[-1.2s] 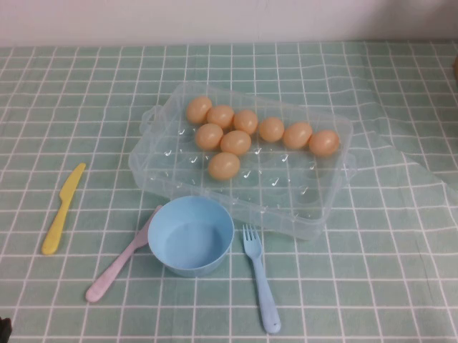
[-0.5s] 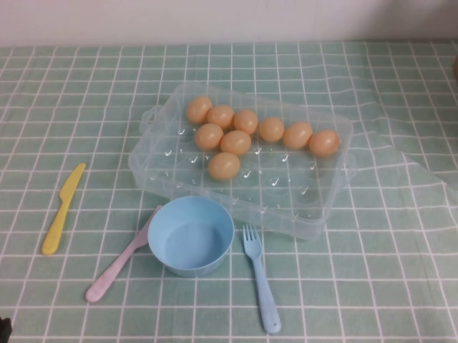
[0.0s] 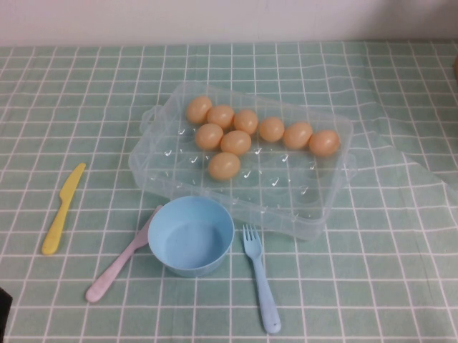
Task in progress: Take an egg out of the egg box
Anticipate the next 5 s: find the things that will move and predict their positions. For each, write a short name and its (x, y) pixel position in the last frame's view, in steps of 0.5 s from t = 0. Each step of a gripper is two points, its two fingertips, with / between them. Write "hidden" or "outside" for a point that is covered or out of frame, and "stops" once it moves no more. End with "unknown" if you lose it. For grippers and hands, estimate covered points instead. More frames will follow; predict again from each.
robot's left gripper: (1, 301)/(1, 301) (3, 294)/(3, 294) (41, 234)/(41, 234) (105, 166)/(105, 166) (203, 156)/(203, 156) (216, 154)/(230, 169) (214, 152)/(234, 175) (215, 157)/(234, 180) (218, 162)/(231, 178) (199, 125)/(215, 141) (160, 195)/(180, 210)

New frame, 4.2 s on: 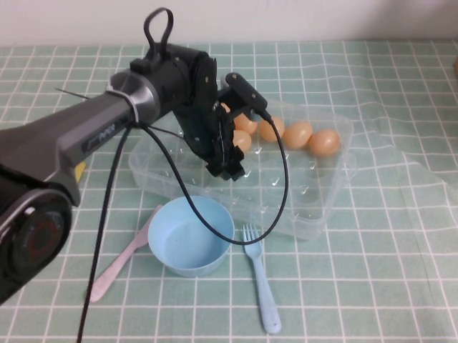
brown egg: hidden hidden hidden (175, 237) (176, 245) (179, 249) (183, 250) (183, 246) (182, 243) (184, 244) (185, 248)
robot's left gripper: (216, 159)/(228, 174) (184, 124)/(204, 139) (159, 221)/(178, 236) (168, 231)/(186, 245) (168, 230)/(189, 246) (181, 203)/(198, 217) (143, 187)/(144, 188) (81, 242)/(81, 243) (87, 237)/(87, 237) outside outside

